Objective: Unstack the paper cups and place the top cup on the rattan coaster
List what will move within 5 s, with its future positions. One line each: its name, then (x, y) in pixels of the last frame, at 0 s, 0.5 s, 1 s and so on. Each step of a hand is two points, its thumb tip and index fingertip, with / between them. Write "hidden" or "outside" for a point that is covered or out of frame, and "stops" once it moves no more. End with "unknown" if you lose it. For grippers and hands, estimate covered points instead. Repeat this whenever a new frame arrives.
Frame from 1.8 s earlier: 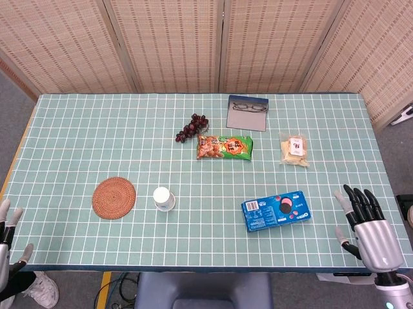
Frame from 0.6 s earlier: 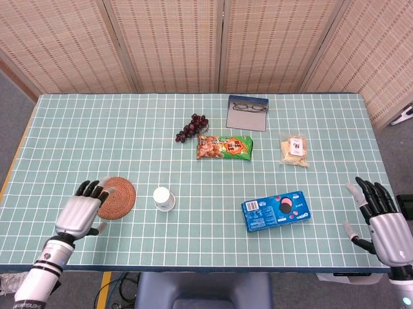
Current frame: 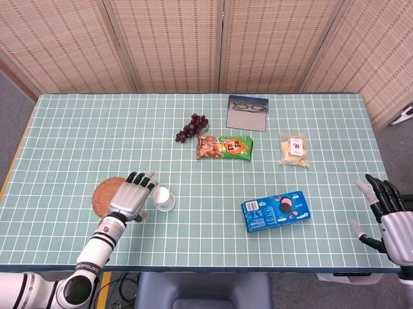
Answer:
left robot hand: (145, 214)/(157, 184) (152, 210)/(162, 184) (155, 207)/(164, 182) (154, 206)/(163, 180) (154, 205)/(162, 180) (156, 206)/(165, 183) (158, 206)/(167, 183) (158, 205)/(167, 183) (157, 205)/(165, 183) stops

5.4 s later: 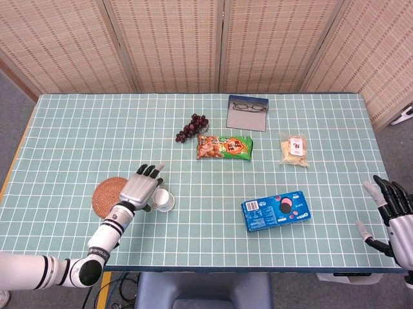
white paper cup: (163, 198) (165, 199) (166, 198) (156, 194) (136, 190) (123, 192) (124, 196) (128, 199) (130, 199) stops
left robot hand: (156, 205)/(163, 183) (158, 206)/(165, 185) (158, 205)/(166, 184) (147, 203)/(155, 179) (126, 201)/(132, 175) (114, 202)/(117, 177) (115, 205)/(118, 183) (120, 207)/(122, 185) (123, 207)/(125, 185) (126, 209)/(128, 181) (108, 209)/(110, 176)
right robot hand: (359, 223)/(365, 183) (358, 224)/(365, 184) (359, 224)/(365, 184) (358, 223)/(364, 183) (354, 224)/(359, 185) (350, 226)/(354, 187) (349, 226)/(352, 187) (351, 227)/(355, 188) (353, 228)/(357, 188) (353, 228)/(359, 189) (350, 229)/(354, 190)

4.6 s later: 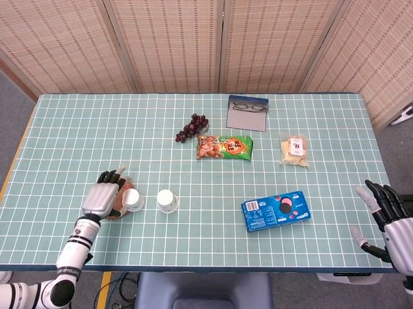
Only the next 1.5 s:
left robot hand: (127, 209)/(129, 180) (103, 209)/(105, 175) (45, 234)/(35, 196) (13, 244)/(4, 208)
right robot hand: (353, 228)/(359, 189) (349, 229)/(353, 191) (341, 231)/(343, 193) (336, 230)/(337, 194)

